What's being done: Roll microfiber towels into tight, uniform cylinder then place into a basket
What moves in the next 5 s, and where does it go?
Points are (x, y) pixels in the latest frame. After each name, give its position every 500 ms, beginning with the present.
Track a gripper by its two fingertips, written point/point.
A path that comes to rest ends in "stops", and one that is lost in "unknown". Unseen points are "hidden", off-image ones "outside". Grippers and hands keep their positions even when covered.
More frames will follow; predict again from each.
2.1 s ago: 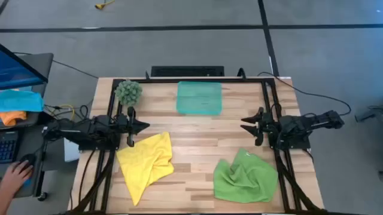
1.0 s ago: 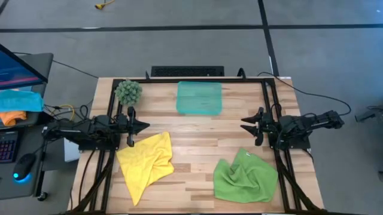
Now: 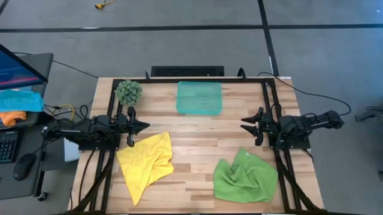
robot's left gripper: (150, 125)/(150, 125) (150, 125)/(150, 125) (150, 125)/(150, 125) (150, 125)/(150, 125) (150, 125)/(150, 125) (150, 125)/(150, 125) (150, 125)/(150, 125) (150, 127)/(150, 128) (150, 124)/(150, 131) (141, 114)/(140, 122) (142, 123)/(143, 130)

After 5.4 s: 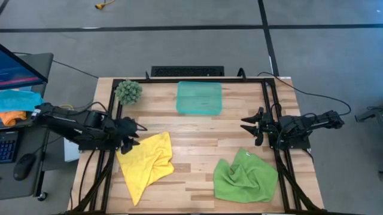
yellow microfiber towel: (145, 163) (145, 163) (147, 162) (156, 159) (167, 157) stops
robot's left gripper: (139, 138)/(140, 144) (146, 144)/(147, 150) (153, 142)/(154, 148) (167, 137)/(168, 143) (180, 138)/(181, 144) (163, 130)/(164, 137) (149, 127)/(151, 132) (147, 131)/(150, 136) stops

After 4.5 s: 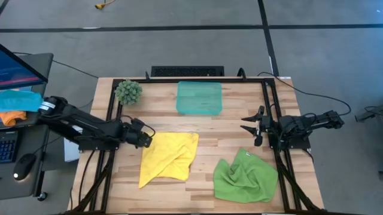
robot's left gripper: (144, 132)/(149, 136) (144, 132)/(150, 135) (148, 134)/(153, 137) (151, 135)/(152, 137) (153, 138)/(153, 138) (158, 133)/(158, 133) (159, 132)/(159, 132) stops
robot's right gripper: (240, 126)/(241, 119) (240, 126)/(241, 119) (240, 126)/(241, 120) (240, 125)/(241, 120) (240, 125)/(241, 121) (238, 123)/(238, 119) (230, 128)/(230, 123) (220, 133)/(221, 128) (208, 139)/(209, 132) (207, 150)/(207, 142) (200, 145)/(202, 138)

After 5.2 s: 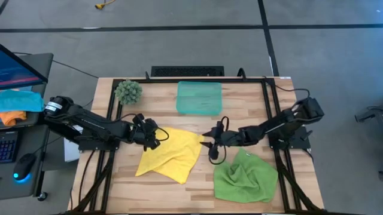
yellow microfiber towel: (171, 154) (171, 154) (171, 154) (170, 154) (169, 153) (169, 153) (171, 155) (172, 155) (172, 157) (173, 165) (176, 179)
robot's left gripper: (158, 128)/(158, 128) (158, 128)/(158, 128) (158, 128)/(158, 128) (158, 128)/(158, 128) (157, 125)/(157, 125) (157, 125)/(157, 125) (159, 127)/(159, 127) (162, 134)/(162, 134) (155, 138)/(155, 138) (150, 155)/(150, 155) (145, 174)/(145, 174)
robot's right gripper: (199, 143)/(202, 135) (200, 139)/(204, 132) (198, 138)/(201, 131) (197, 139)/(201, 134) (199, 141)/(201, 137) (200, 141)/(201, 139) (203, 144)/(203, 143) (202, 145)/(202, 145) (198, 152)/(198, 152) (200, 162)/(200, 162) (206, 177)/(206, 177)

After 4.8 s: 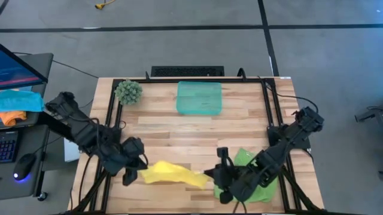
yellow microfiber towel: (174, 175) (177, 179) (175, 164) (173, 153) (170, 149) (170, 151) (171, 153) (171, 156) stops
robot's left gripper: (147, 167)/(147, 167) (147, 167)/(147, 167) (148, 147)/(148, 148) (148, 132)/(148, 132) (147, 126)/(147, 126) (148, 126)/(148, 126) (148, 140)/(148, 140) (146, 151)/(146, 151) (145, 157)/(145, 157) (148, 159)/(148, 162) (148, 159)/(148, 163)
robot's right gripper: (204, 173)/(204, 173) (206, 166)/(206, 166) (205, 151)/(205, 151) (204, 141)/(204, 141) (202, 132)/(202, 132) (199, 131)/(199, 131) (196, 147)/(196, 147) (195, 158)/(195, 158) (195, 161)/(195, 161) (194, 165)/(194, 160) (194, 167)/(194, 160)

